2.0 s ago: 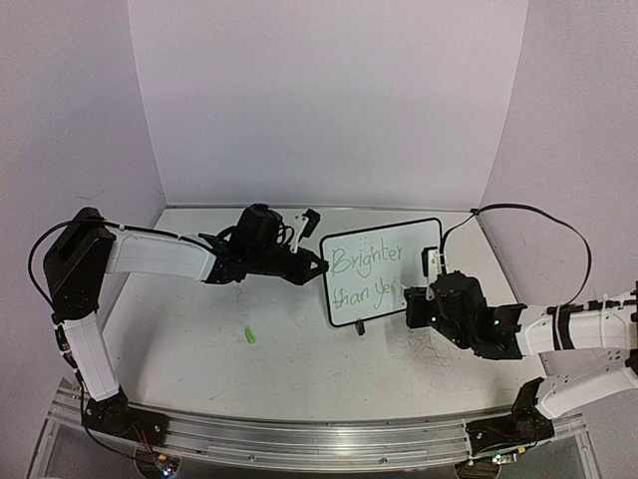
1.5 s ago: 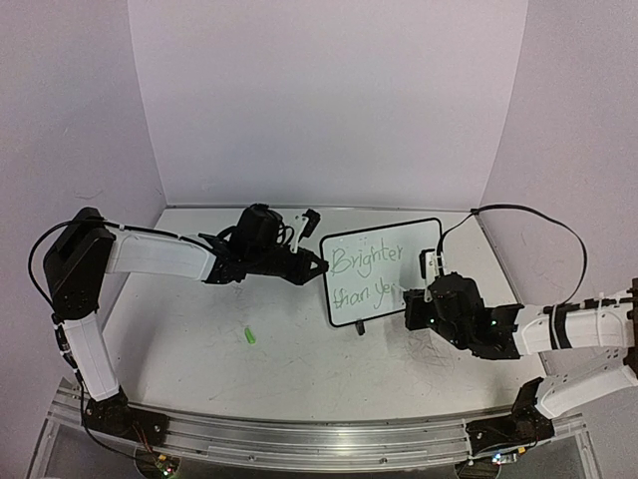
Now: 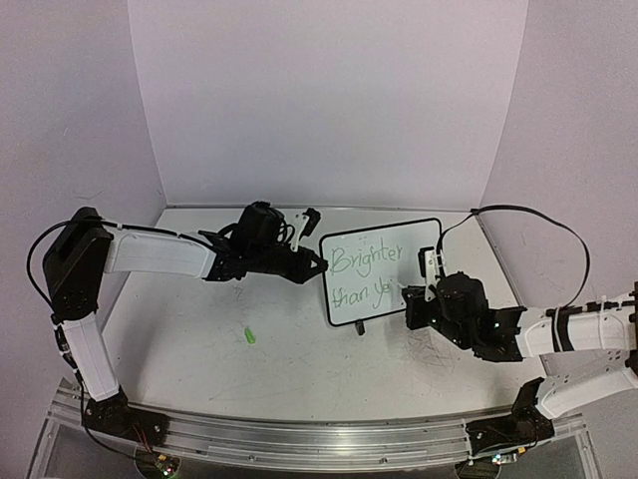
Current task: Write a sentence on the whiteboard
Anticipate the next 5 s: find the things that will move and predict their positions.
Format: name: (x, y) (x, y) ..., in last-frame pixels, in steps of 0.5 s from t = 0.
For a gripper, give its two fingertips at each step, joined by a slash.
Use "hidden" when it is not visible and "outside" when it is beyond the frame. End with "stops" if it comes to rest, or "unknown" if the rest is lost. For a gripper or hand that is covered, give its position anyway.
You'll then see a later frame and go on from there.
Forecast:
green marker pen: (408, 291) (407, 294) (408, 294) (407, 292) (405, 293) (405, 296) (405, 299) (403, 304) (406, 297) (409, 291) (411, 289)
robot's right gripper: (405, 291)/(407, 291) (403, 293)/(405, 292) (407, 294)/(408, 294) (406, 291)/(407, 290) (402, 293)/(404, 292) (401, 296)/(403, 296) (406, 297)/(407, 297) (400, 305)/(402, 305) (410, 290)/(412, 290) stops

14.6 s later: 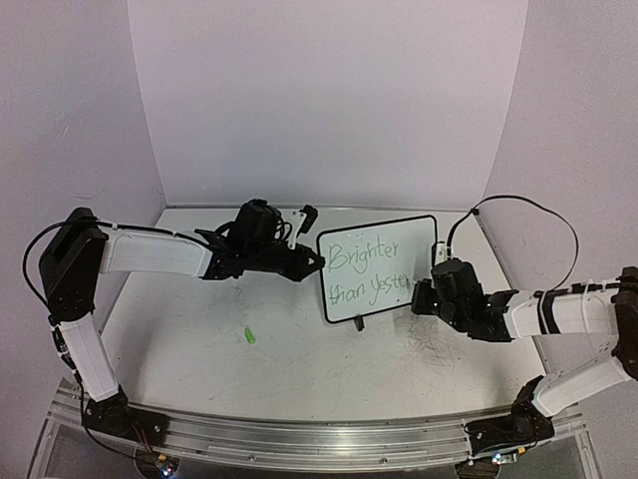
green marker pen: (422, 284) (426, 279) (433, 279) (435, 281) (434, 284) (433, 286) (431, 286) (428, 285) (427, 284) (429, 284) (429, 274)
robot's right gripper: (418, 287)/(420, 287) (421, 282)/(423, 282) (432, 278)/(434, 278) (432, 282)/(433, 282) (434, 284)/(436, 284) (430, 286)/(432, 287) (429, 285)/(430, 285) (426, 282)/(428, 282) (424, 290)/(426, 290) (427, 286)/(428, 286) (427, 273)/(428, 273)

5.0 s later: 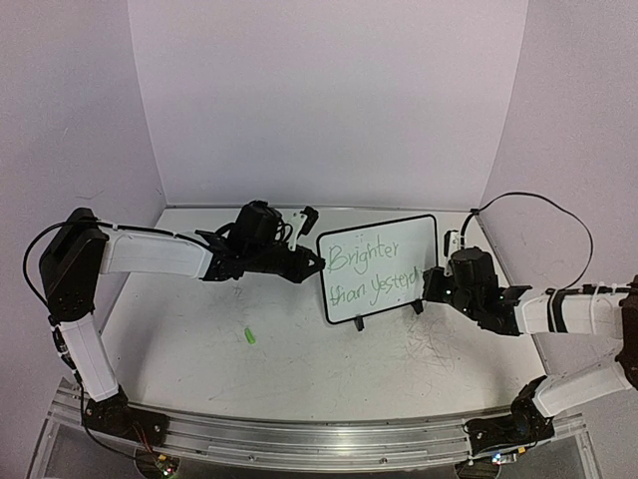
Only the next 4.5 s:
robot's right gripper: (427, 274)/(428, 274) (427, 272)/(428, 272) (427, 286)/(428, 286) (429, 282)/(431, 282) (433, 281)/(435, 281) (433, 279)/(434, 279) (430, 280)/(432, 280) (430, 286)/(432, 286) (432, 286)/(434, 287) (433, 276)/(434, 277)

